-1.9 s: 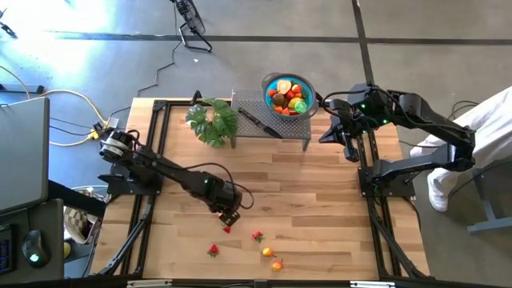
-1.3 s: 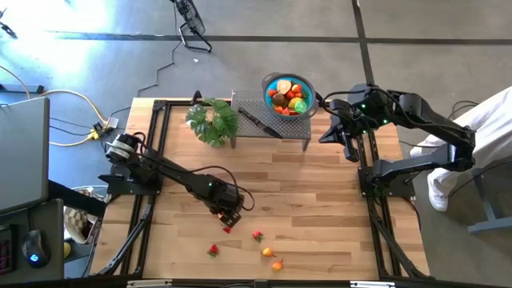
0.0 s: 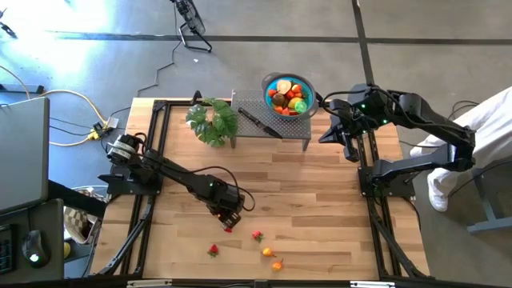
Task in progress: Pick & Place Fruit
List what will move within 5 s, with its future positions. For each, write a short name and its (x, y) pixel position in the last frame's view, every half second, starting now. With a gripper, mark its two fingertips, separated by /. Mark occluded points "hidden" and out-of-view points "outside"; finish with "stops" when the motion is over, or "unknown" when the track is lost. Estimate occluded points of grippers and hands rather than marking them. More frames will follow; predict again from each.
red strawberry: (221, 216) hidden hidden hidden hidden hidden (247, 168) (251, 147) (255, 135) (259, 123) (261, 114)
robot's left gripper: (222, 214)/(226, 218) (220, 213)/(224, 217) (219, 212)/(223, 216) (222, 204)/(226, 207) (227, 204)/(231, 208) (236, 189)/(239, 193) (246, 169)/(249, 173) (250, 134)/(254, 138) (259, 113)/(263, 116) stops
robot's right gripper: (319, 142)/(319, 142) (319, 142)/(319, 142) (321, 151)/(321, 151) (324, 158)/(324, 158) (326, 157)/(326, 156) (327, 157)/(327, 157) (321, 150)/(321, 150) (318, 121)/(318, 121) (320, 115)/(320, 115) (314, 101)/(314, 101) (313, 93)/(313, 93)

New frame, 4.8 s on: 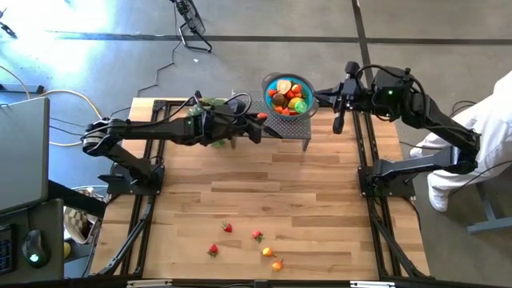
red strawberry: (262, 116) (260, 110) (268, 97) (276, 93) (279, 98) (279, 98) (288, 95) stops
robot's left gripper: (261, 115)/(265, 118) (258, 108)/(263, 110) (265, 97)/(270, 100) (276, 89)/(281, 92) (276, 98)/(281, 100) (275, 97)/(282, 100) (272, 94)/(282, 97) (275, 91)/(282, 95) (264, 135)/(264, 136) (243, 181)/(243, 182) (240, 193)/(241, 193)
robot's right gripper: (312, 95)/(312, 95) (317, 90)/(317, 90) (323, 82)/(323, 82) (327, 82)/(327, 82) (329, 79)/(329, 79) (329, 79)/(329, 79) (329, 79)/(329, 79) (336, 80)/(336, 80) (330, 109)/(330, 109) (314, 142)/(314, 142) (300, 181)/(300, 181)

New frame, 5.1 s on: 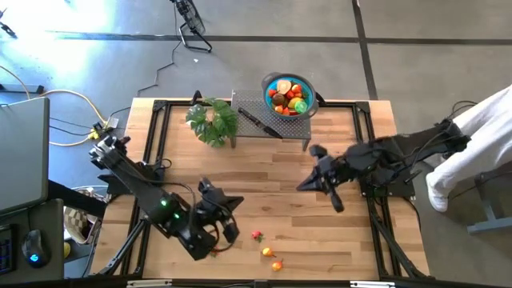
robot's left gripper: (243, 197)/(243, 197) (263, 214)/(263, 214) (255, 207)/(255, 207) (226, 195)/(226, 195) (213, 190)/(213, 190) (211, 187)/(211, 187) stops
robot's right gripper: (298, 189)/(298, 189) (297, 213)/(297, 213) (296, 214)/(296, 214) (278, 190)/(278, 190) (261, 207)/(261, 207) (259, 225)/(259, 225) (263, 236)/(263, 236) (263, 243)/(260, 231) (265, 244)/(262, 235) (264, 244)/(262, 235) (261, 246)/(260, 239)

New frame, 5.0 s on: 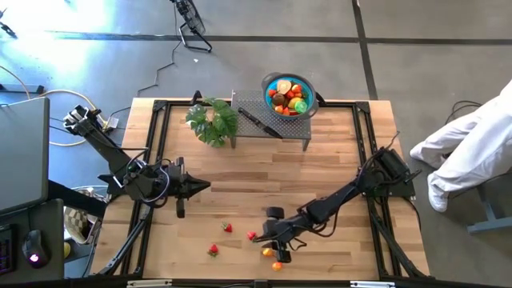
pinkish-red strawberry: (252, 236) (252, 236) (252, 236) (252, 236) (252, 236) (252, 236) (252, 236) (251, 236) (249, 235) (246, 230) (244, 209)
robot's right gripper: (261, 246)/(260, 239) (258, 247)/(258, 242) (251, 242)/(251, 242) (257, 242)/(257, 242) (257, 245)/(260, 238) (256, 247)/(260, 235) (255, 243)/(259, 233) (256, 240)/(258, 236) (256, 239)/(256, 239) (251, 233)/(251, 233) (250, 211)/(250, 211)

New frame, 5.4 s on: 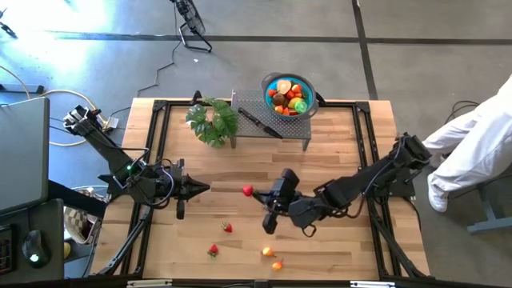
pinkish-red strawberry: (249, 190) (253, 165) (264, 133) (278, 111) (287, 98) (288, 95) (288, 97) stops
robot's left gripper: (210, 187)/(210, 187) (210, 187)/(210, 187) (210, 185)/(210, 185) (209, 174)/(209, 174) (205, 163)/(205, 163) (204, 163)/(204, 163) (204, 163)/(204, 163) (205, 164)/(205, 164) (205, 165)/(205, 165) (206, 168)/(206, 168) (209, 176)/(209, 176)
robot's right gripper: (254, 194)/(254, 194) (258, 174)/(258, 174) (269, 136)/(269, 136) (287, 115)/(287, 115) (294, 99)/(294, 99) (293, 98)/(293, 98) (291, 100)/(295, 95) (289, 99)/(293, 93) (282, 114)/(285, 107) (279, 130)/(279, 129) (278, 145)/(278, 145)

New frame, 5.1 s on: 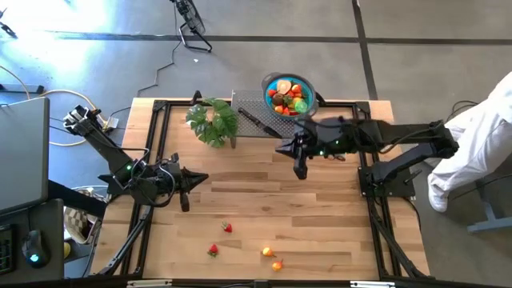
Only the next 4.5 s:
robot's right gripper: (277, 149)/(277, 149) (266, 185)/(266, 185) (268, 212)/(268, 212) (272, 227)/(272, 227) (270, 238)/(270, 232) (268, 244)/(269, 223) (268, 253)/(268, 234) (268, 257)/(268, 240) stops

